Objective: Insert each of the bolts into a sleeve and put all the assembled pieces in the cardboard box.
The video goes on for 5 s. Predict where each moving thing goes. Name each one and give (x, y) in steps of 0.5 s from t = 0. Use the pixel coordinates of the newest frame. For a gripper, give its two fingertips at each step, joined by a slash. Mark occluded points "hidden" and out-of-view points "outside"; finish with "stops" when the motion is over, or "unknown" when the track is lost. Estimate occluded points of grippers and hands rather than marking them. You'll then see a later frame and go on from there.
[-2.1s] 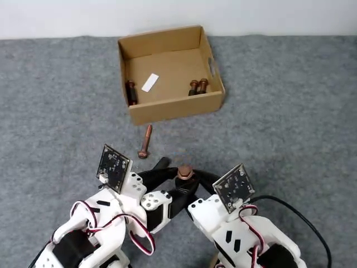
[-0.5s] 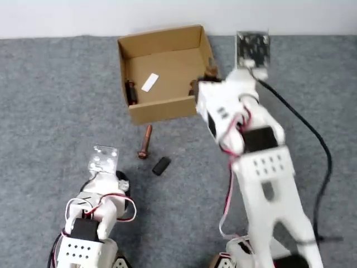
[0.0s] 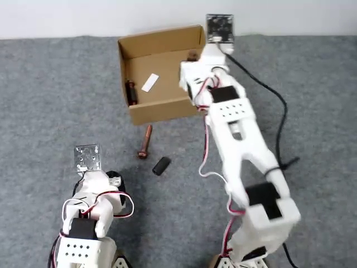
copper bolt: (191, 64) hidden hidden (150, 89) hidden (140, 89) stops
black sleeve: hidden hidden hidden (150, 93) hidden (141, 92) stops
left gripper: (110, 173)/(115, 173) (106, 172)/(112, 173) (102, 172)/(108, 172) (92, 169)/(98, 169) (92, 169)/(98, 169) (92, 169)/(98, 169) (92, 169)/(98, 169) (92, 169)/(98, 169) (92, 168)/(98, 168) (95, 166)/(100, 166) (91, 143)/(97, 143)
right gripper: (185, 68)/(197, 65) (178, 76)/(192, 72) (172, 84)/(187, 79) (171, 111)/(186, 103) (168, 152)/(178, 140) (164, 170)/(168, 155) (159, 174)/(162, 157) (162, 170)/(165, 160) (173, 166)/(177, 156) (195, 137)/(204, 130) (256, 159)/(267, 157)

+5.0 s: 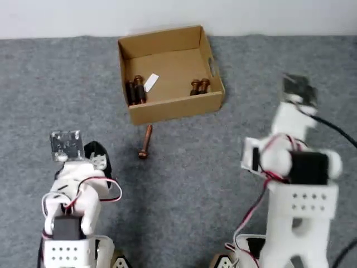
copper bolt: (146, 142) (146, 142) (146, 142) (145, 142) (144, 142) (140, 143) (134, 144) (135, 149) (137, 155) stops
left gripper: (91, 143)/(97, 143) (103, 135)/(113, 135) (115, 131)/(133, 132) (130, 141)/(149, 143) (134, 146)/(145, 148) (137, 147)/(141, 152) (138, 145)/(136, 155) (137, 141)/(146, 146) (135, 138)/(160, 134) (132, 137)/(140, 149) (132, 139)/(130, 159)
right gripper: (256, 159)/(267, 157) (264, 177)/(274, 172) (267, 184)/(277, 178) stops

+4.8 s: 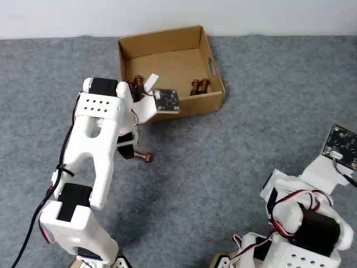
copper bolt: (137, 155) (137, 155) (138, 155) (144, 150) (156, 142) (156, 153) (147, 163) (141, 155) (142, 149) (164, 162) (167, 173)
black sleeve: hidden hidden hidden hidden hidden hidden (236, 162) (214, 169) (183, 178) (173, 179) (171, 181)
left gripper: (129, 137)/(128, 158) (135, 143)/(134, 160) (141, 148)/(140, 162) (151, 146)/(150, 156) (162, 134)/(165, 142) (158, 139)/(167, 145) (142, 150)/(154, 152) (129, 146)/(143, 146) (126, 142)/(142, 141) (151, 152)/(166, 154) (158, 165)/(172, 168)
right gripper: (267, 184)/(277, 178) (267, 184)/(277, 178) (267, 184)/(277, 178) (267, 184)/(277, 178) (266, 184)/(276, 177) (267, 179)/(277, 172) (244, 167)/(256, 162) (207, 169)/(220, 164) (176, 179)/(189, 171) (166, 179)/(179, 169) (164, 180)/(177, 169)

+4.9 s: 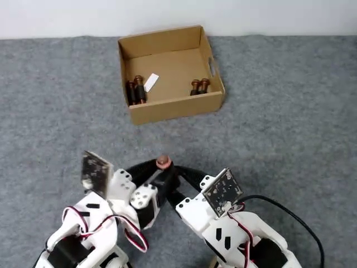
copper bolt: (167, 172) (167, 177) (177, 171) (185, 159) (185, 121) (186, 82) (181, 59) (180, 68) hidden hidden (179, 82)
black sleeve: (172, 180) (168, 183) (177, 176) (184, 170) hidden hidden hidden hidden hidden hidden hidden
left gripper: (157, 163)/(171, 166) (161, 172)/(174, 176) (139, 169)/(147, 171) (120, 167)/(125, 169) (114, 173)/(119, 175) (108, 179)/(113, 181) (106, 182)/(111, 184) stops
right gripper: (165, 180)/(177, 169) (162, 182)/(176, 172) (170, 174)/(185, 165) (177, 160)/(192, 151) (177, 121)/(191, 115) (176, 82)/(190, 79) (173, 61)/(186, 59) (173, 74)/(186, 71) (175, 79)/(189, 76) (177, 81)/(193, 77) (180, 82)/(197, 79)

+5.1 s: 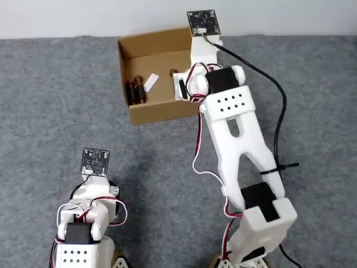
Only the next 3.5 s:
right gripper: (181, 83)/(198, 79) (202, 99)/(216, 97) (219, 123)/(230, 122) (230, 157)/(237, 155) (239, 162)/(244, 160) (240, 186)/(245, 184) (245, 201)/(250, 199) (249, 203)/(254, 201)

